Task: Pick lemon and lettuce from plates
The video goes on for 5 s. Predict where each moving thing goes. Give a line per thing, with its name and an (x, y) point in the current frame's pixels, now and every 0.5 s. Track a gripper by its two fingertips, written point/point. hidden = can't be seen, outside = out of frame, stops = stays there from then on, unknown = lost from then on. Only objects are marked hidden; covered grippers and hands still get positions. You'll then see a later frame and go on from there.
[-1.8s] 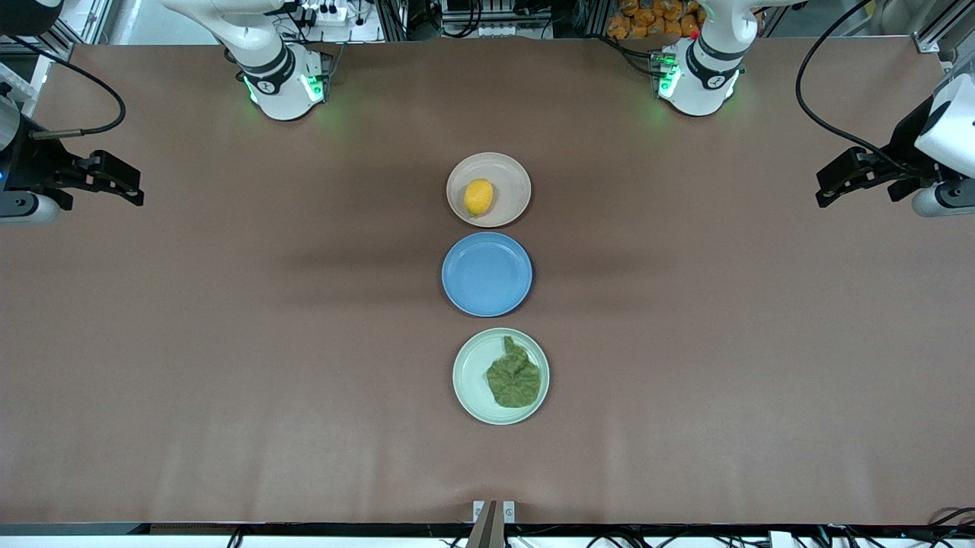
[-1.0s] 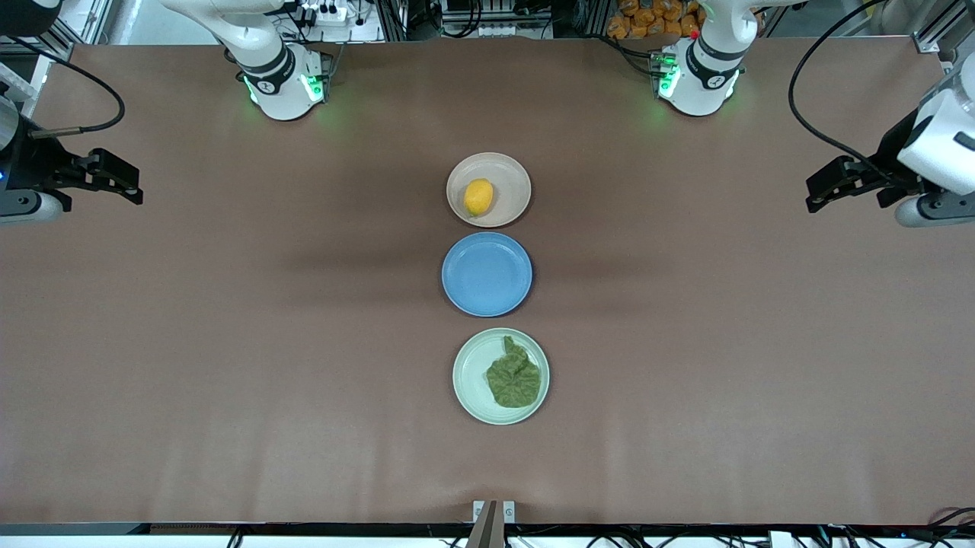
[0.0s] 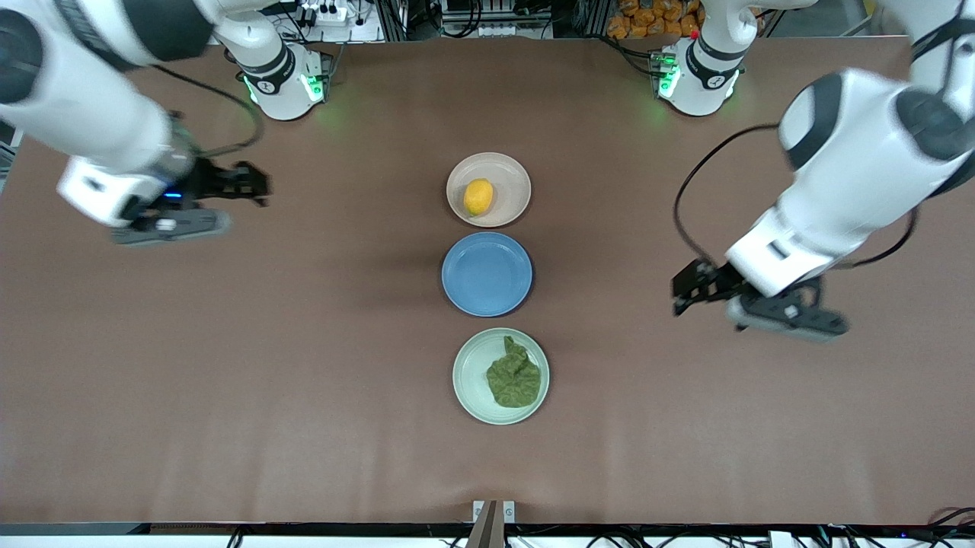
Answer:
yellow lemon: (478, 196) (478, 196) (478, 196) (478, 196) (478, 196) (478, 196) (478, 196) (479, 197) (481, 199) (473, 211) (426, 246)
robot's left gripper: (679, 311)/(736, 324) (596, 347)/(647, 364) (527, 359)/(571, 380) (517, 365)/(557, 388) (500, 359)/(537, 382) (494, 359)/(529, 382) (494, 357)/(529, 380) (495, 357)/(529, 377) (506, 367)/(517, 374) (512, 371)/(515, 373) (515, 372)/(516, 372)
robot's right gripper: (200, 211)/(259, 201) (364, 198)/(415, 196) (427, 197)/(471, 194) (444, 189)/(484, 189) (450, 196)/(489, 196) (455, 196)/(493, 196) (458, 194)/(496, 195) (466, 195)/(496, 194) (471, 194)/(496, 194) (460, 203)/(487, 203) (411, 239)/(440, 236)

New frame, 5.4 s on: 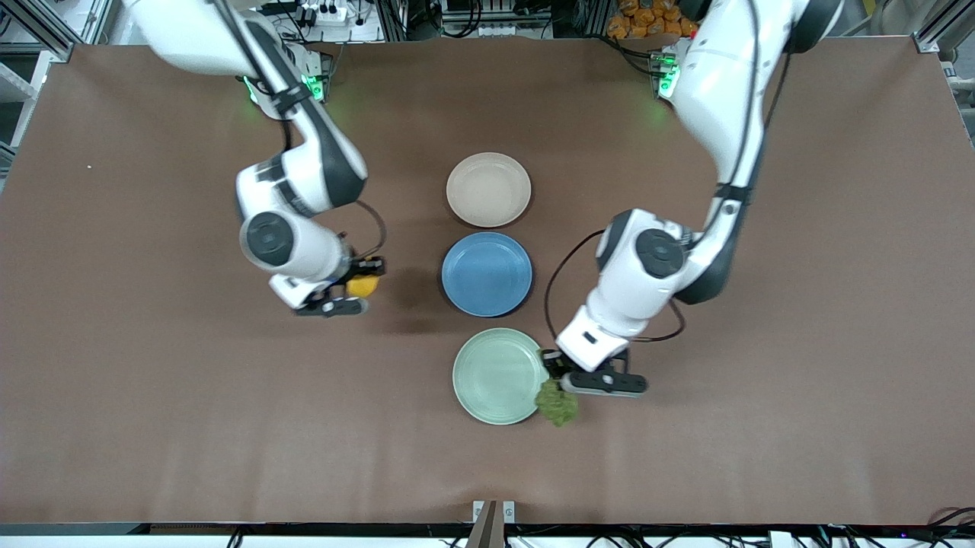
yellow lemon: (361, 282) (283, 301) (263, 306) stops
green lettuce leaf: (556, 397) (636, 374) (710, 339) (711, 326) stops
robot's left gripper: (560, 385)/(562, 386) (640, 366)/(641, 366) (720, 335)/(722, 335) (722, 325)/(723, 325) (712, 314)/(719, 314) (711, 323)/(751, 326) (759, 308)/(815, 312) (799, 265)/(864, 269) (819, 236)/(885, 238) (820, 218)/(884, 221) (826, 210)/(891, 212)
robot's right gripper: (346, 273)/(374, 272) (272, 294)/(301, 295) (251, 299)/(278, 300) (243, 298)/(270, 298) (241, 297)/(276, 297) (222, 295)/(263, 294) (164, 283)/(214, 282) (102, 249)/(161, 248) (89, 241)/(150, 241) (77, 225)/(140, 226) (52, 222)/(120, 225)

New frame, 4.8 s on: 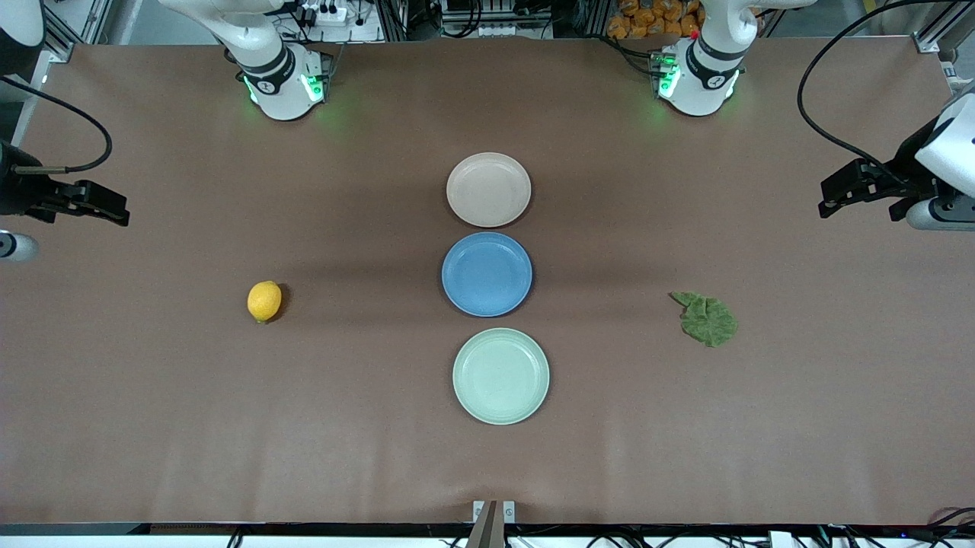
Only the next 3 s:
robot's left gripper: (824, 213)/(888, 215) (828, 202)/(892, 203) (841, 201)/(906, 201) stops

